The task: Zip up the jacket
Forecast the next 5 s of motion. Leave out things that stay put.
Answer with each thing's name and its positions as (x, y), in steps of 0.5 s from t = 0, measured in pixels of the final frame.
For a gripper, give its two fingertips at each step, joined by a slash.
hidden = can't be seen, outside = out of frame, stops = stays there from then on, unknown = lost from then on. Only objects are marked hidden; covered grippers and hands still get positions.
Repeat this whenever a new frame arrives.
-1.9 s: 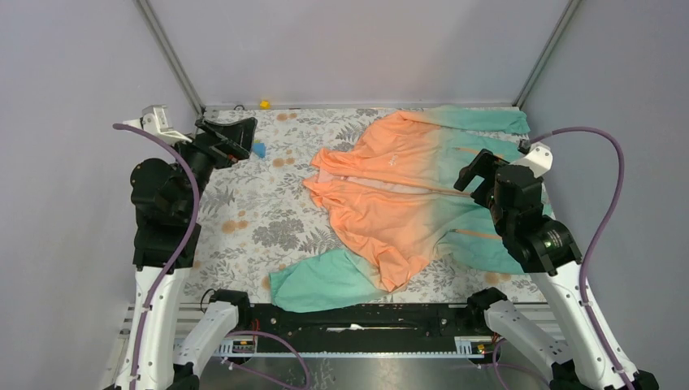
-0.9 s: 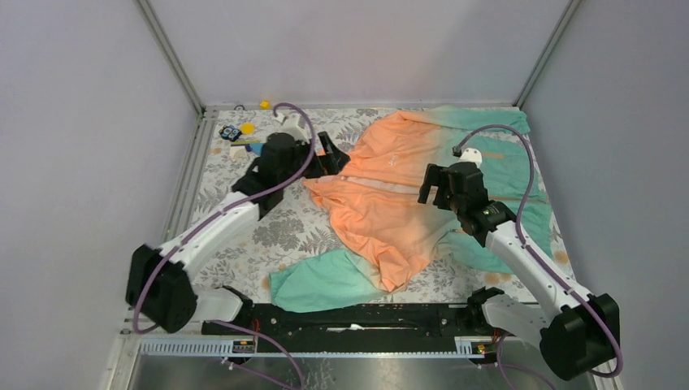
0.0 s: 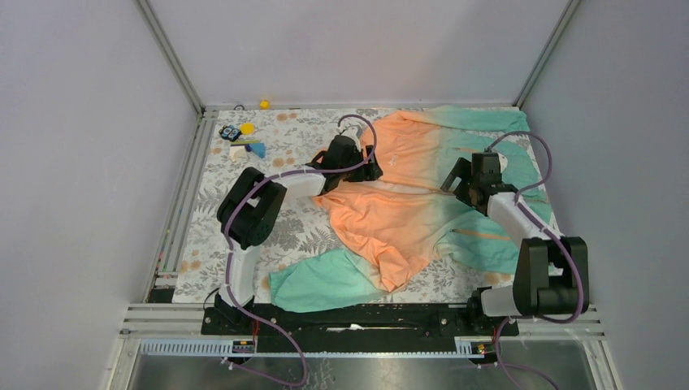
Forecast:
robot's left gripper: (364, 174)/(382, 173) (346, 174)/(363, 171) (362, 146)/(386, 145) (441, 137)/(462, 148) (449, 146)/(468, 161) (446, 155)/(465, 169) (446, 155)/(465, 168) (450, 161)/(469, 171) (455, 173)/(471, 177) (464, 179)/(481, 185) (474, 184)/(490, 193)
robot's right gripper: (446, 187)/(470, 202) (429, 189)/(452, 203) (431, 179)/(453, 192) (514, 176)/(526, 199) (517, 181)/(523, 199) (518, 173)/(527, 192) (517, 179)/(523, 191) (506, 175)/(506, 175) (498, 168)/(498, 168) (490, 170)/(490, 171) (492, 177)/(493, 178)

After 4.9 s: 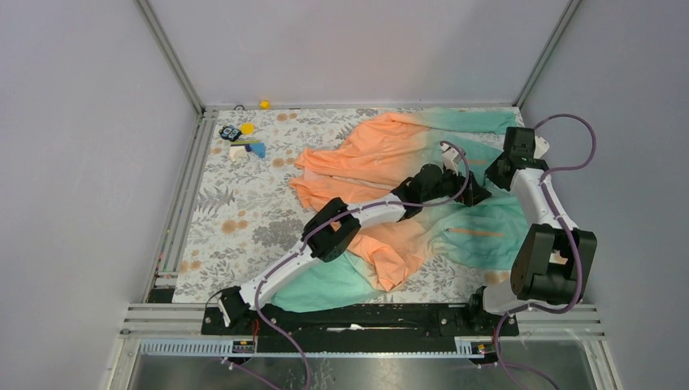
robot's left gripper: (473, 183)/(489, 192) (479, 186)/(480, 187) (473, 176)/(473, 176) (469, 182)/(470, 182) (469, 182)/(469, 182) (468, 181)/(468, 181) (469, 179)/(469, 179) (463, 179)/(470, 179) (466, 175)/(473, 175) stops
robot's right gripper: (492, 179)/(493, 179) (487, 171)/(495, 176) (489, 167)/(504, 183) (481, 162)/(488, 174) (485, 165)/(491, 176) (484, 168)/(488, 174) (483, 164)/(485, 169) (483, 170)/(484, 170) stops

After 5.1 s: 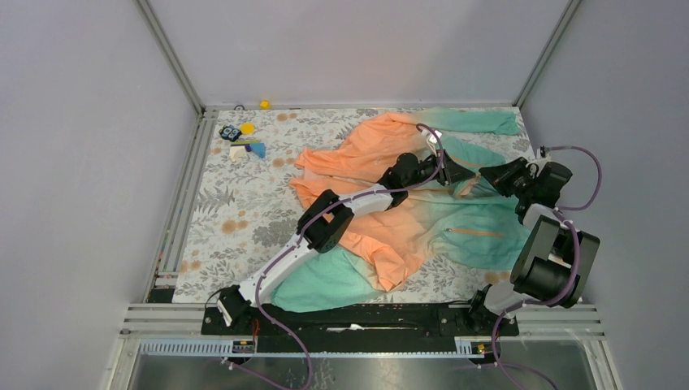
robot's right gripper: (480, 170)/(481, 170) (477, 168)/(484, 180) (472, 168)/(476, 176) (471, 166)/(474, 172) (472, 156)/(475, 162) (470, 166)/(477, 177) (468, 165)/(474, 174) (466, 164)/(470, 173) (463, 164)/(467, 172) (470, 140)/(468, 156) (493, 142)/(506, 159)

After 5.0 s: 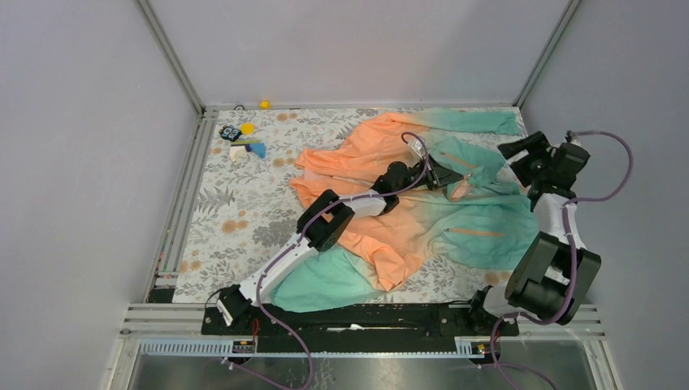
robot's left gripper: (461, 176)/(461, 176) (461, 175)/(461, 175) (460, 174)/(460, 174) (457, 171)/(457, 171) (446, 162)/(446, 162) stops
robot's right gripper: (500, 146)/(511, 163) (524, 182)/(530, 205) (512, 188)/(512, 188) (477, 189)/(477, 189) (459, 189)/(459, 189) (452, 187)/(452, 187) (451, 186)/(452, 186) (452, 182)/(456, 184) stops

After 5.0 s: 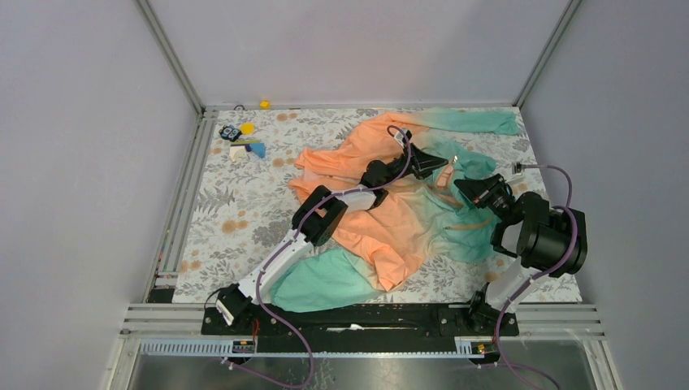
robot's left gripper: (446, 161)/(446, 161) (446, 161)/(446, 161) (447, 162)/(447, 162) (447, 162)/(447, 162) (447, 162)/(447, 162) (447, 162)/(447, 162) (448, 165)/(448, 165) (449, 172)/(449, 172) (446, 173)/(446, 173) (447, 175)/(447, 175) (451, 179)/(451, 179)

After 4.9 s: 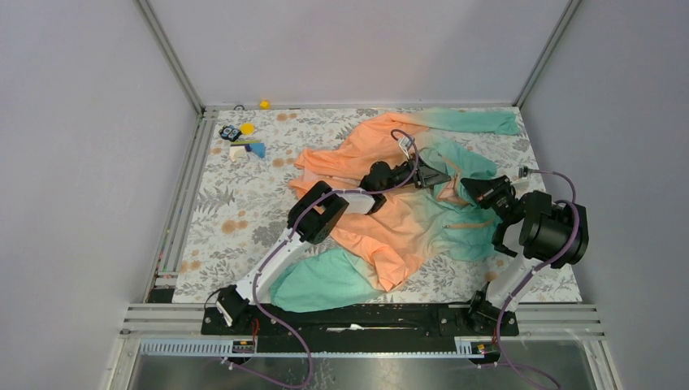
robot's left gripper: (450, 178)/(450, 178) (454, 184)/(454, 184) (453, 183)/(453, 183) (453, 183)/(453, 183) (453, 183)/(453, 183) (453, 184)/(453, 184) (453, 185)/(454, 185) (439, 177)/(448, 173) (444, 155)/(454, 153) (446, 170)/(453, 168) (452, 173)/(461, 171)

